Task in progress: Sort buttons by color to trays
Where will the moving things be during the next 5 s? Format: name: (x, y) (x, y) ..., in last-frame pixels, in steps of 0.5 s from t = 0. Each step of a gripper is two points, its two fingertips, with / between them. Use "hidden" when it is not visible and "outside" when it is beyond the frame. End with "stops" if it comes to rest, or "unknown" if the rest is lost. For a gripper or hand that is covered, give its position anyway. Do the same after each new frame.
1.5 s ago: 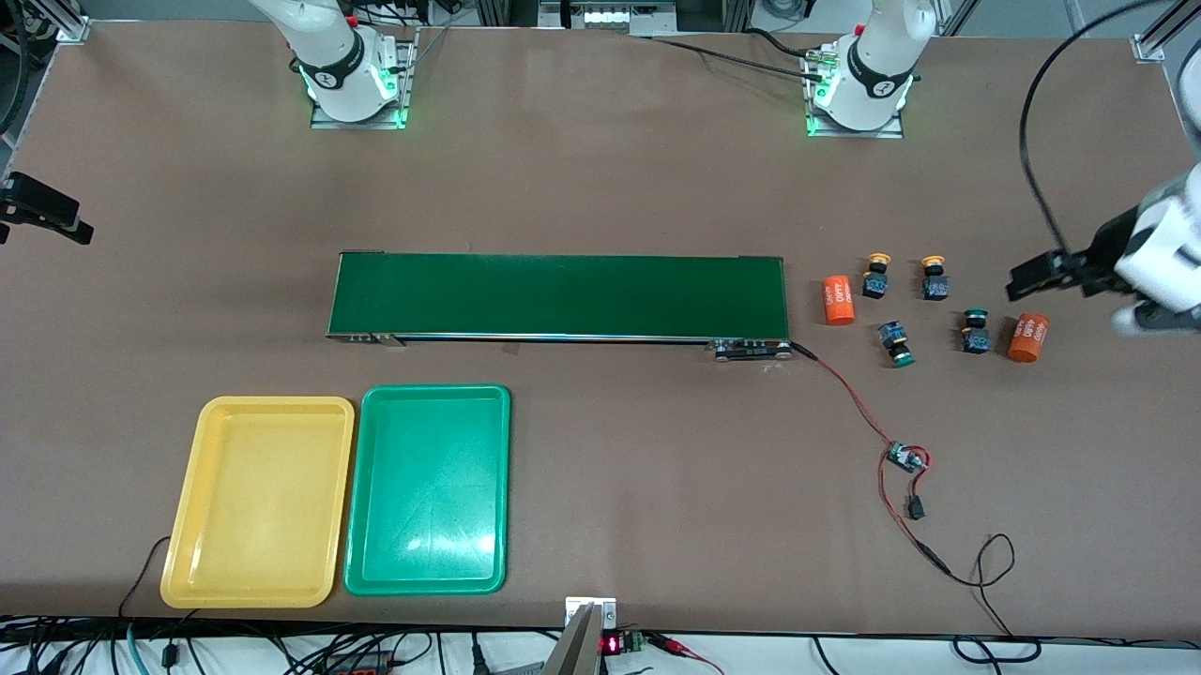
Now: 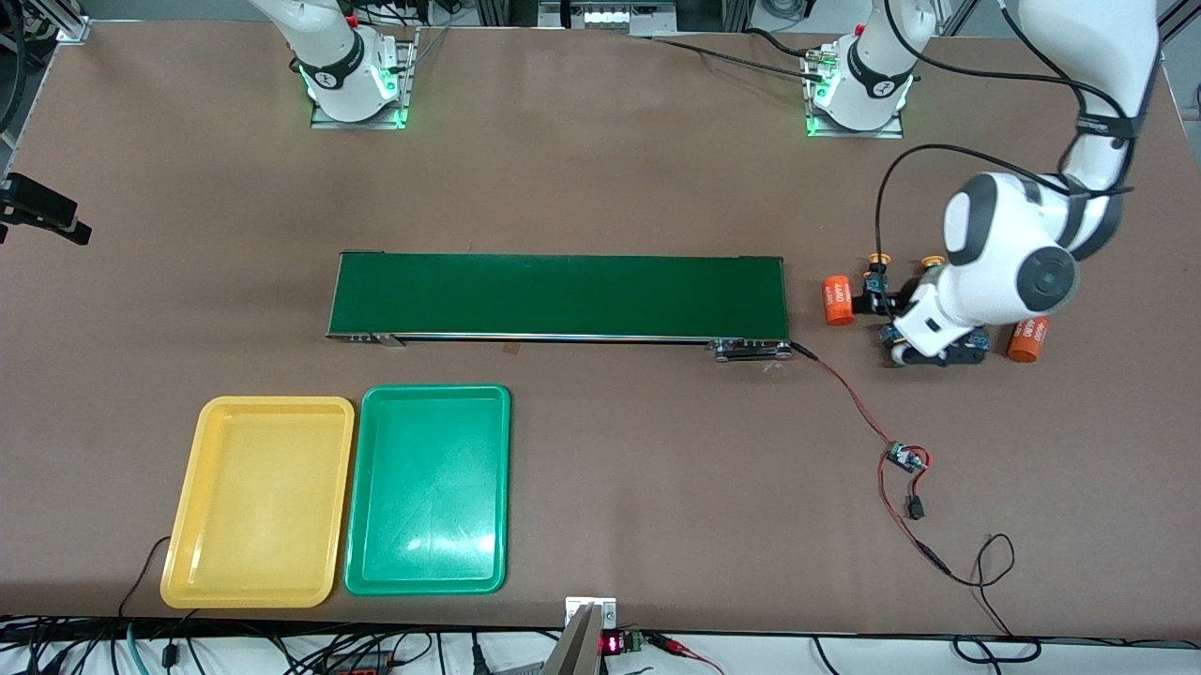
orange cylinder: (839, 300) (839, 300) (839, 300) hidden hidden hidden (756, 287) (739, 287) (723, 287) (711, 286) (700, 285)
robot's left gripper: (855, 307)/(904, 307) (831, 293)/(878, 294) (819, 301)/(865, 303) (816, 303)/(847, 301) (830, 304)/(856, 307) (791, 283)/(814, 299) (755, 271)/(766, 296) (731, 272)/(735, 297) (724, 273)/(729, 309) (752, 275)/(768, 327) (861, 321)/(896, 368)

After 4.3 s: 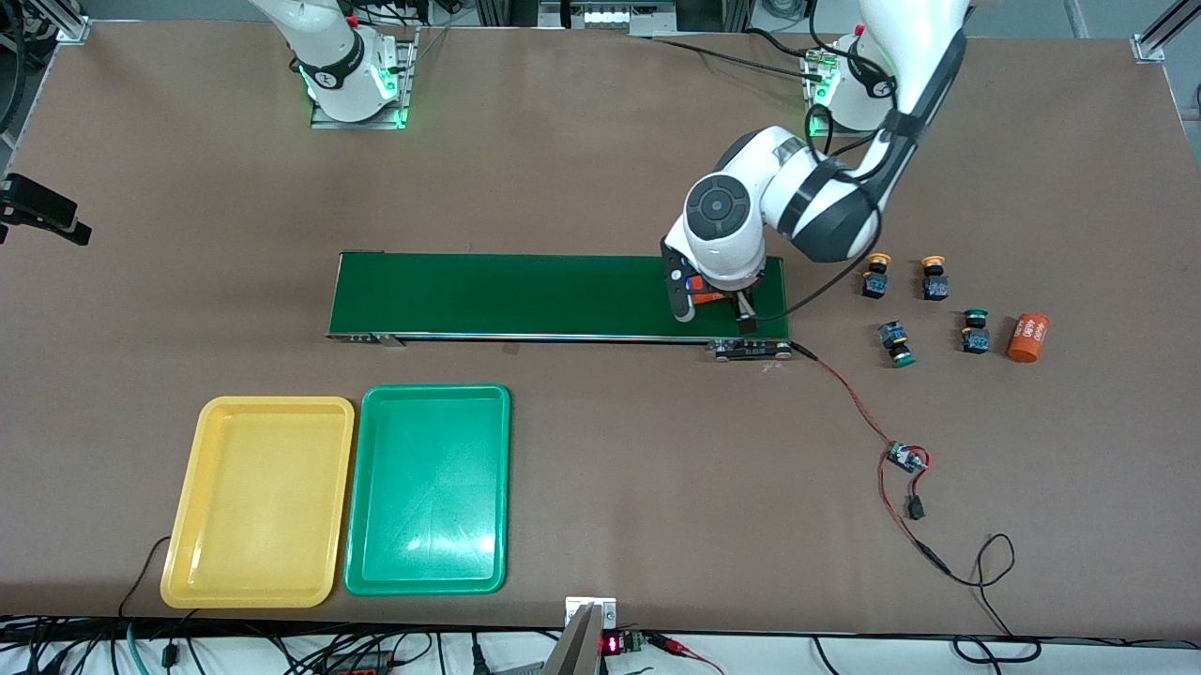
orange cylinder: (715, 287) (704, 286) (692, 285) (680, 285) (667, 285) (655, 285) (644, 285) (632, 285) (619, 289) (607, 289) (597, 289)
yellow push button: (876, 276) (876, 276) (876, 276) (876, 276) (876, 276) (876, 276) (874, 277) (872, 278) (843, 300) hidden hidden
robot's left gripper: (735, 269)/(746, 319) (825, 307)/(854, 357) (902, 342)/(943, 383) (887, 294)/(939, 311) (870, 276)/(918, 286) (858, 272)/(904, 282) (854, 272)/(897, 281) (864, 276)/(882, 280) (838, 304)/(859, 311) (763, 291)/(785, 294) (743, 293)/(764, 295)
robot's right gripper: (6, 236)/(85, 238) (8, 237)/(86, 238) (17, 241)/(94, 243) (54, 253)/(125, 254) (83, 239)/(151, 238) (112, 208)/(175, 207) (152, 179)/(210, 177) (204, 210)/(264, 206) (327, 240)/(384, 243) (370, 257)/(424, 264) (369, 258)/(424, 264)

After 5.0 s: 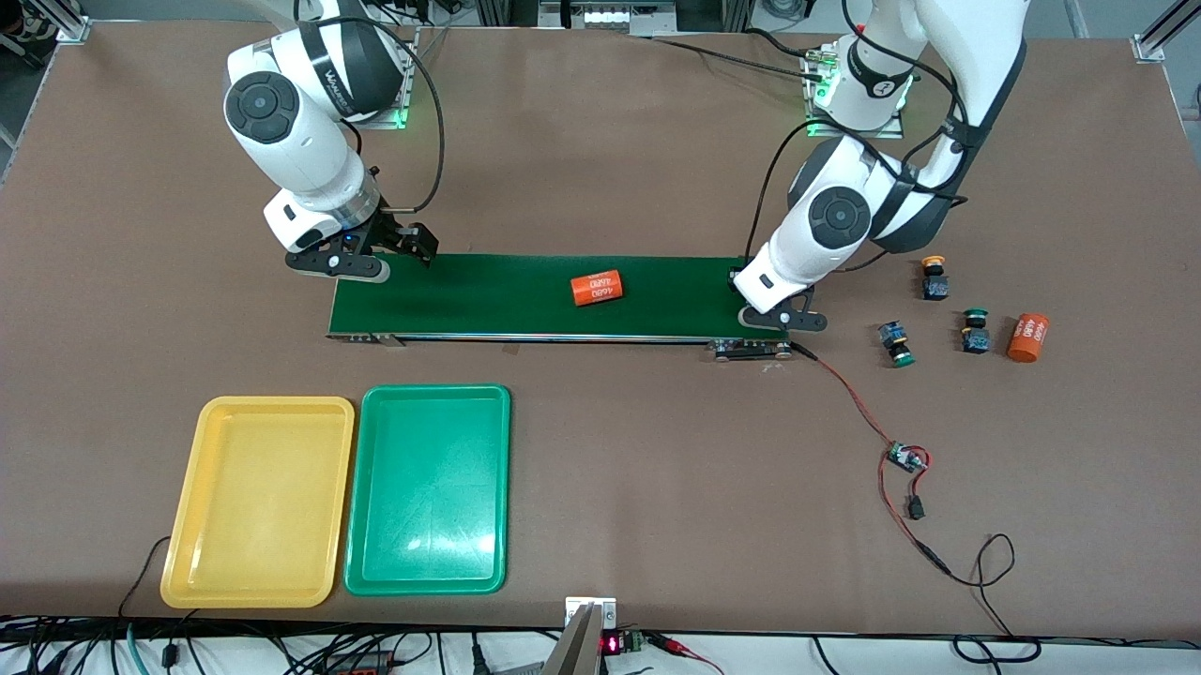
orange cylinder: (597, 289) (584, 289) (574, 289) (561, 289) (549, 289) (537, 288) (527, 287) (516, 287) (504, 287) (493, 287) (482, 287)
yellow push button: hidden (745, 294) (735, 294) (724, 294) (712, 294) (700, 294) (688, 294) (677, 293) (666, 293) (656, 292) (645, 292)
yellow push button: (934, 277) (934, 277) hidden (934, 277) (934, 277) (934, 277) (933, 281) (931, 291) (928, 301) hidden hidden
robot's left gripper: (743, 293)/(764, 295) (746, 299)/(797, 303) (856, 294)/(908, 290) (919, 282)/(967, 284) (921, 280)/(967, 284) (925, 286)/(971, 289) (918, 286)/(962, 290) (913, 277)/(942, 279) (924, 290)/(943, 294) (851, 304)/(873, 311) (737, 279)/(758, 285)
robot's right gripper: (369, 258)/(424, 264) (366, 256)/(420, 263) (359, 256)/(414, 264) (355, 255)/(410, 263) (355, 254)/(410, 263) (354, 253)/(409, 260) (352, 253)/(407, 258) (351, 253)/(407, 258) (353, 255)/(409, 260) (390, 259)/(444, 264) (420, 262)/(473, 265)

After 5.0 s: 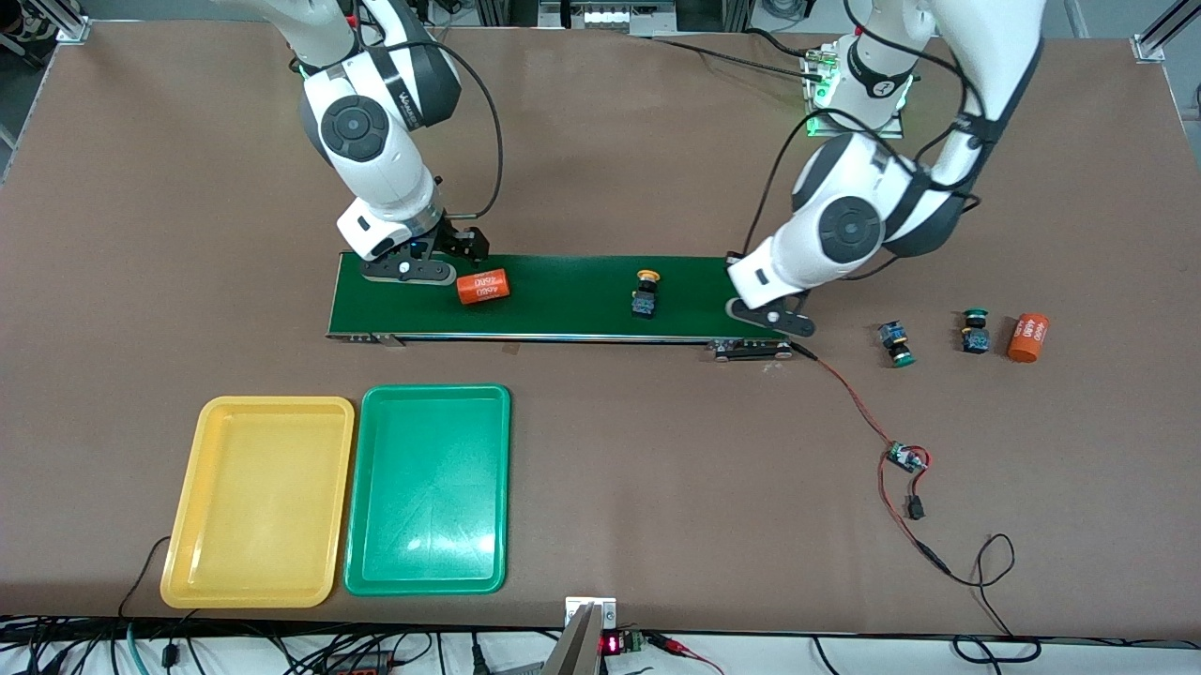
orange cylinder: (482, 287) (472, 287) (461, 287) (449, 287) (436, 287) (424, 287) (413, 287) (403, 285) (392, 285) (380, 285) (371, 285)
yellow push button: (646, 292) (633, 292) (623, 292) (610, 292) (599, 292) (587, 292) (577, 292) (566, 292) (555, 292) (543, 292) (532, 292)
yellow push button: hidden (724, 292) (716, 294) (704, 294) (693, 294) (681, 294) (670, 294) (660, 294) (649, 294) (637, 294) (626, 294)
green push button: (897, 343) (897, 343) (897, 343) (897, 343) (897, 343) (897, 343) (895, 345) (882, 347) hidden hidden (734, 296)
robot's left gripper: (738, 279)/(759, 286) (713, 291)/(742, 299) (747, 308)/(799, 316) (876, 344)/(923, 335) (862, 331)/(907, 321) (871, 339)/(913, 328) (869, 331)/(894, 325) (867, 331)/(883, 329) (771, 289)/(789, 290) (734, 274)/(751, 277) (724, 277)/(756, 281)
robot's right gripper: (419, 262)/(473, 265) (422, 261)/(475, 266) (426, 265)/(479, 269) (427, 266)/(480, 269) (430, 269)/(483, 271) (448, 277)/(501, 281) (448, 277)/(501, 283) (450, 276)/(502, 283) (457, 276)/(508, 283) (457, 276)/(508, 283) (468, 278)/(519, 285)

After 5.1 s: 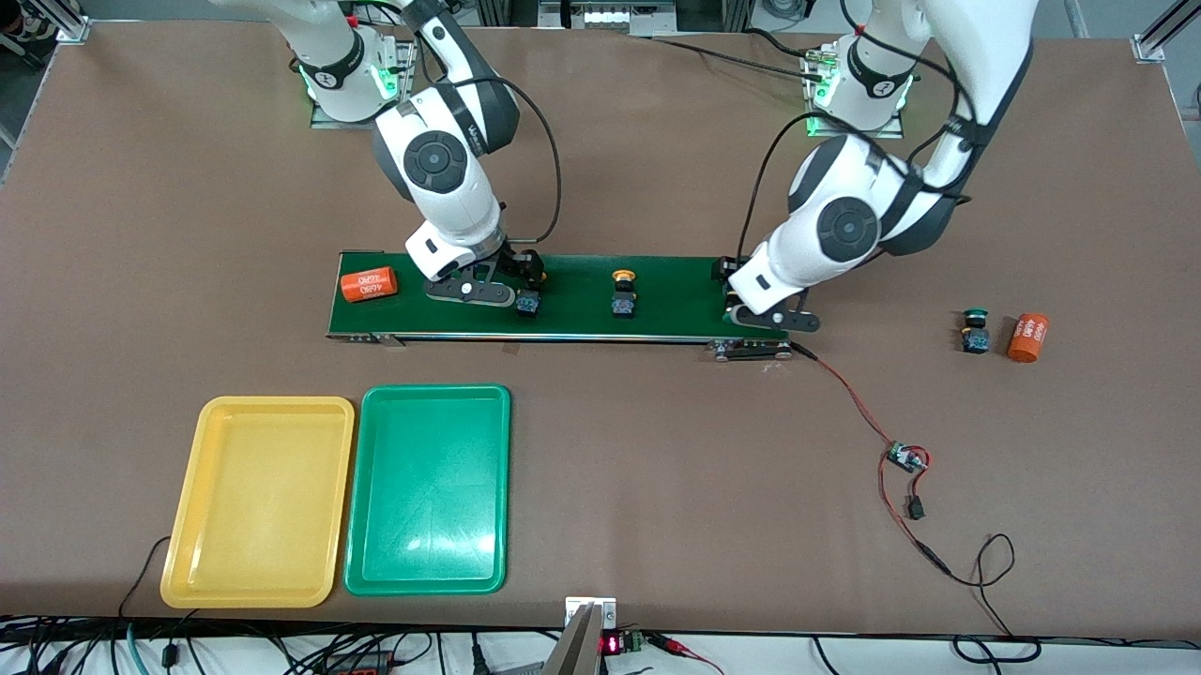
orange cylinder: (368, 285) (357, 283) (345, 283) (334, 283) (302, 304) (281, 319) stops
yellow push button: (529, 292) (519, 290) (516, 287) (516, 285) (486, 293) (357, 348) (257, 423) (236, 452) (244, 452) (253, 448) (255, 446)
yellow push button: (623, 294) (612, 294) (600, 292) (589, 292) (579, 292) (568, 292) (556, 292) (545, 292) (533, 292) (521, 291) (510, 291)
green push button: (734, 296) (722, 300) (711, 298) (700, 298) (689, 298) (677, 298) (666, 298) (654, 298) (643, 298) (631, 298) (619, 298)
green push button: (976, 330) (976, 330) (976, 330) (976, 330) (976, 330) (976, 330) (963, 334) hidden hidden hidden (743, 292)
robot's left gripper: (723, 279)/(766, 285) (841, 308)/(894, 301) (953, 335)/(1005, 327) (962, 341)/(1009, 340) (950, 335)/(996, 340) (953, 328)/(987, 335) (964, 339)/(986, 347) (862, 330)/(886, 341) (735, 283)/(758, 288) (732, 293)/(755, 296) (736, 294)/(759, 296)
robot's right gripper: (474, 278)/(525, 284) (478, 278)/(528, 284) (486, 282)/(532, 287) (501, 286)/(524, 288) (488, 295)/(509, 297) (349, 335)/(374, 336) (246, 423)/(268, 421) (234, 437)/(254, 434) (240, 441)/(260, 438) (228, 438)/(267, 434) (245, 408)/(295, 408)

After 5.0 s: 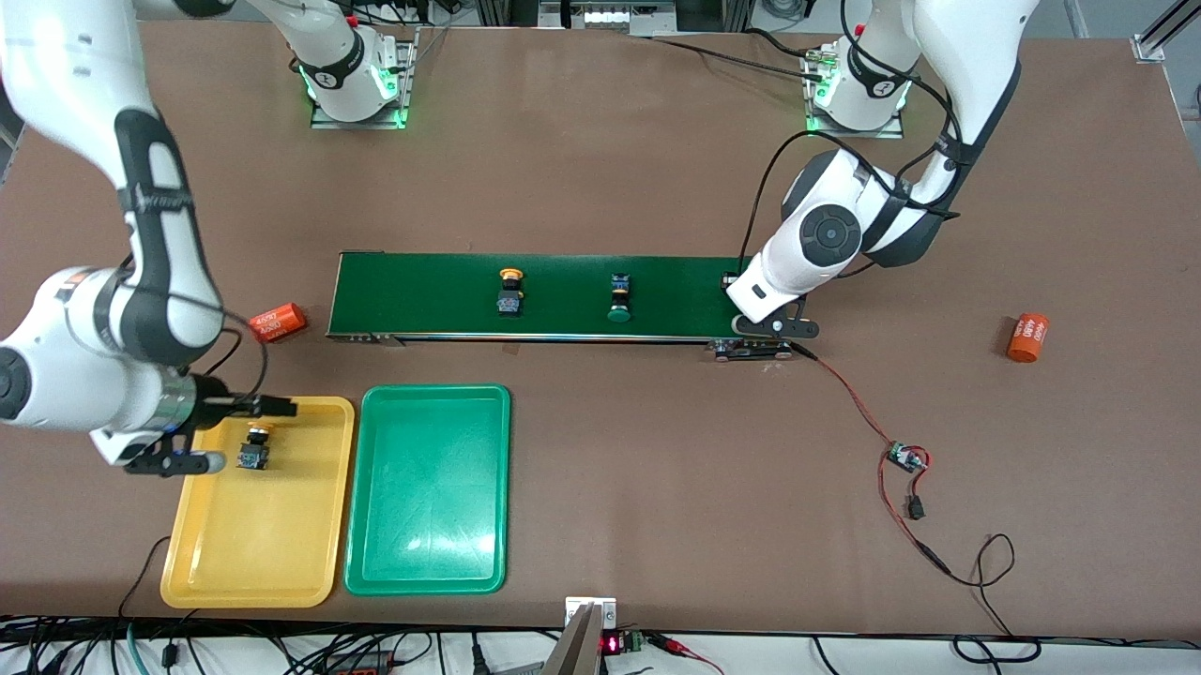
yellow push button: (510, 291) (498, 291) (487, 291) (470, 291) (441, 294) (410, 297) (322, 362) (269, 408) (264, 418) (268, 422) (270, 428)
green push button: (619, 298) (607, 296) (596, 296) (584, 296) (573, 296) (561, 296) (550, 296) (538, 296) (527, 296) (516, 296) (505, 296)
green push button: (743, 292) (741, 292) (731, 292) (719, 292) (708, 292) (696, 292) (685, 292) (674, 292) (664, 292) (652, 292) (641, 292)
orange cylinder: (1026, 337) (1026, 337) (1026, 337) (1026, 337) (1026, 337) (1026, 338) (1025, 339) (1011, 351) (923, 352) (839, 334) (798, 314)
robot's left gripper: (736, 294)/(759, 296) (754, 312)/(800, 311) (927, 335)/(985, 326) (1012, 331)/(1073, 337) (1007, 326)/(1058, 342) (1002, 324)/(1051, 342) (1012, 326)/(1044, 338) (1012, 341)/(1038, 352) (913, 338)/(937, 357) (815, 309)/(827, 334) (776, 287)/(778, 314)
robot's right gripper: (244, 409)/(294, 409) (354, 331)/(405, 337) (439, 279)/(488, 281) (442, 280)/(491, 281) (453, 299)/(483, 300) (399, 304)/(423, 306) (309, 360)/(334, 361) (247, 415)/(272, 416) (252, 418)/(276, 419) (270, 417)/(292, 418) (271, 424)/(294, 425)

